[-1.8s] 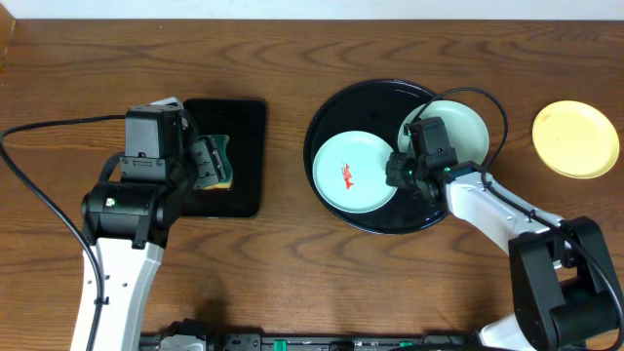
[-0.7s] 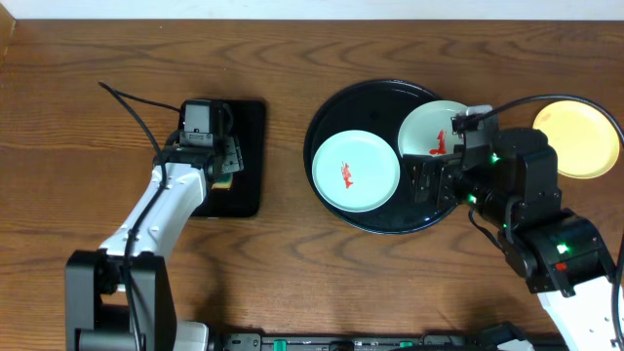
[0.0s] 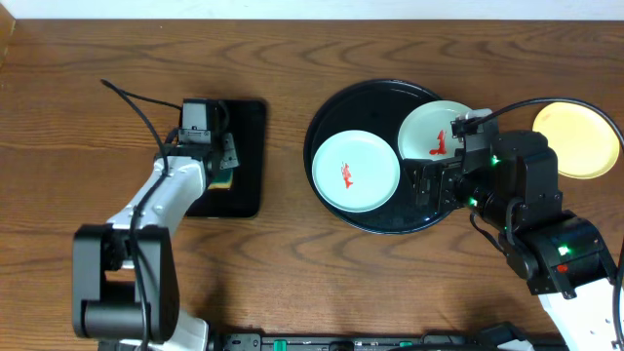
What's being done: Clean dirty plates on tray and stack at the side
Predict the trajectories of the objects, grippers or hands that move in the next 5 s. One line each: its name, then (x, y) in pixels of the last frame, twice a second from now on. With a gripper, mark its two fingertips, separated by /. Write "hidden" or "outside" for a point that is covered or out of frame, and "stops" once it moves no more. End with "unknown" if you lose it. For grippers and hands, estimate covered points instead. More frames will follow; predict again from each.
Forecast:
green and yellow sponge: (215, 162) (215, 162) (214, 161) (213, 164) (215, 169) (216, 163) (220, 155) (223, 148) (240, 143) (306, 152) (333, 159)
robot's left gripper: (200, 151)/(226, 147) (207, 156)/(225, 153) (211, 156)/(213, 156) (202, 143)/(205, 142) (214, 162)/(216, 162) (215, 158)/(217, 158) (199, 140)/(202, 140) (202, 148)/(205, 148) (243, 131)/(246, 131) (306, 143)/(309, 143) (333, 153)/(335, 153)
robot's right gripper: (406, 163)/(454, 153) (406, 163)/(454, 153) (406, 163)/(454, 153) (405, 162)/(454, 152) (405, 162)/(454, 152) (405, 162)/(454, 152) (405, 162)/(454, 152) (399, 172)/(440, 166) (393, 186)/(409, 188) (392, 176)/(400, 177) (394, 172)/(394, 172)

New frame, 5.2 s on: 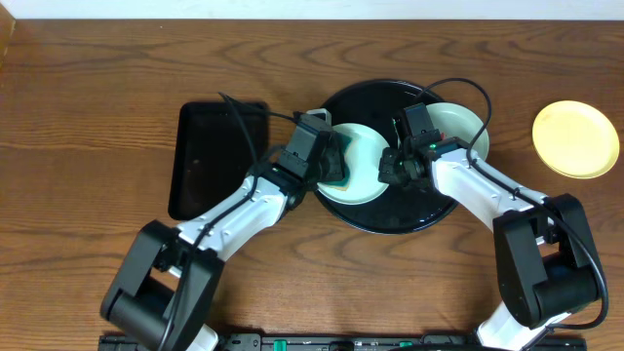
mint plate with thin red smear: (351, 164) (348, 163) (347, 162) (346, 162) (346, 163) (345, 165) (343, 168) stops
mint plate with L-shaped red smear: (445, 143) (444, 147) (444, 149) (443, 151) (441, 149) (439, 147) (436, 144) (434, 143) stops
green and yellow sponge: (333, 161) (337, 160) (334, 158) (331, 156) (334, 157) (336, 162) (334, 170) (335, 167) (336, 167) (342, 170) (329, 161)
round black tray: (386, 156) (386, 156) (385, 157) (384, 158) (383, 158) (382, 158) (379, 159) (379, 160) (377, 160) stops
robot's left gripper: (335, 154)/(337, 154) (343, 153)/(345, 152) (334, 150)/(336, 150) (322, 147)/(324, 147) (328, 153)/(330, 153) (339, 157)/(341, 157) (339, 172)/(341, 173) (332, 155)/(334, 156) (339, 159)/(341, 160) (348, 167)/(350, 168) (321, 150)/(322, 151)
robot's right gripper: (391, 173)/(391, 173) (387, 173)/(387, 173) (386, 174)/(386, 174) (384, 176)/(384, 176) stops

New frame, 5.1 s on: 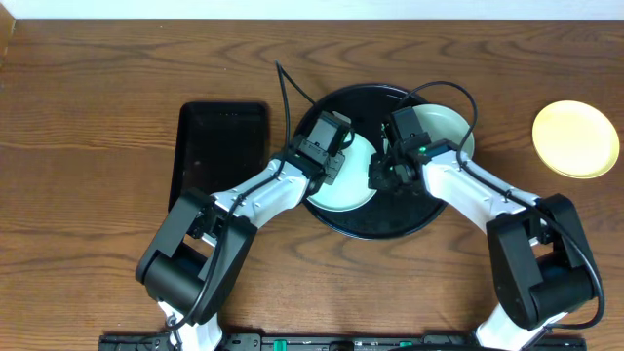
mint plate with thin red smear: (338, 171) (334, 177) (334, 178) (334, 179) (336, 182) (338, 184) (336, 183) (334, 182) (335, 179) (346, 160) (360, 151)
mint plate with L-shaped red smear: (430, 144) (421, 141) (419, 138) stops
green and yellow sponge: (326, 159) (329, 169) (336, 173) (324, 164) (322, 170) (333, 177) (330, 172) (319, 169) hidden (201, 154) (207, 159)
robot's left gripper: (317, 151)/(319, 152) (329, 171)/(330, 172) (346, 168)/(348, 169) (319, 147)/(321, 147) (325, 166)/(327, 167) (338, 177)/(340, 178) (332, 164)/(334, 165) (320, 157)/(322, 158) (237, 107)/(239, 108) (200, 145)/(202, 145) (206, 149)/(208, 149)
robot's right gripper: (378, 179)/(378, 179) (376, 180)/(376, 180) (376, 181)/(376, 181) (377, 181)/(377, 181) (377, 182)/(377, 182) (378, 182)/(378, 182) (377, 183)/(377, 183) (376, 183)/(376, 183) (376, 183)/(376, 183) (394, 156)/(394, 156) (405, 141)/(405, 141)

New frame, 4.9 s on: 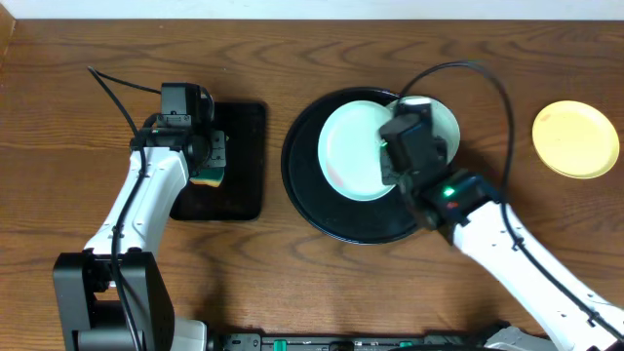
mint plate with thin red smear: (361, 151) (353, 147) (343, 140) (345, 139) (340, 141) (339, 145) (339, 154) (344, 160) (356, 154) stops
robot's right gripper: (407, 143)/(407, 143) (388, 129)/(388, 129) (362, 126)/(362, 126) (357, 123)/(357, 123) (349, 121)/(349, 121) (346, 123)/(346, 123) (360, 141)/(360, 141) (369, 139)/(369, 139) (437, 122)/(437, 122) (407, 143)/(428, 147) (388, 153)/(408, 156)

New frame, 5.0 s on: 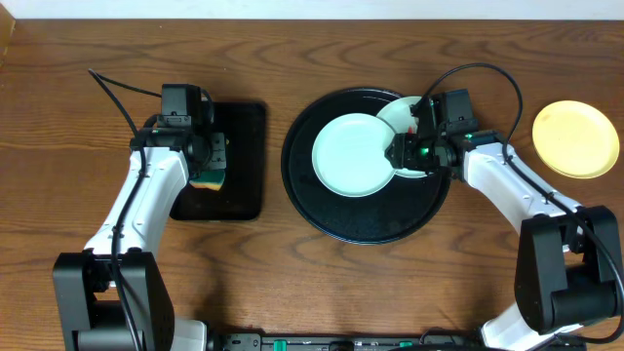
mint plate with thin red smear: (355, 155) (349, 155) (372, 140) (525, 141) (570, 155) (578, 143) (577, 137) stops
robot's left gripper: (206, 153)/(208, 153) (206, 153)/(208, 153) (206, 153)/(208, 153) (190, 146)/(224, 145) (176, 133)/(214, 131) (167, 135)/(208, 133) (168, 137)/(208, 136) (168, 139)/(209, 137) (169, 146)/(209, 144) stops
robot's right gripper: (388, 153)/(408, 156) (383, 152)/(391, 153) (413, 134)/(413, 134) (581, 162)/(581, 162) (610, 182)/(610, 182) (614, 169)/(614, 169) (603, 161)/(610, 176) (565, 99)/(579, 114) (462, 113)/(491, 123) (451, 125)/(475, 133) (449, 137)/(449, 137)

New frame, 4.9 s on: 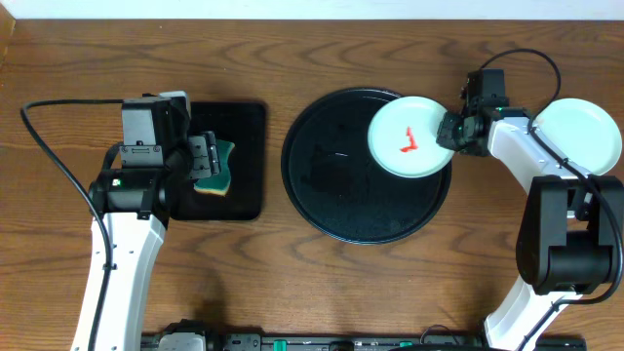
mint plate with L-shaped red smear: (411, 137) (396, 125) (368, 142) (361, 152) stops
robot's left gripper: (169, 146)/(209, 143) (169, 146)/(209, 143) (169, 146)/(209, 143) (169, 145)/(209, 143) (187, 153)/(221, 151) (194, 161)/(226, 159) (194, 161)/(224, 159) (198, 167)/(224, 165) (205, 169)/(222, 168) (216, 169)/(218, 169) (206, 149)/(209, 149)
robot's right gripper: (448, 137)/(455, 139) (449, 127)/(449, 127) (403, 144)/(403, 144) (390, 158)/(405, 162) (395, 147)/(415, 152) (393, 153)/(412, 155) (401, 157)/(401, 157) stops

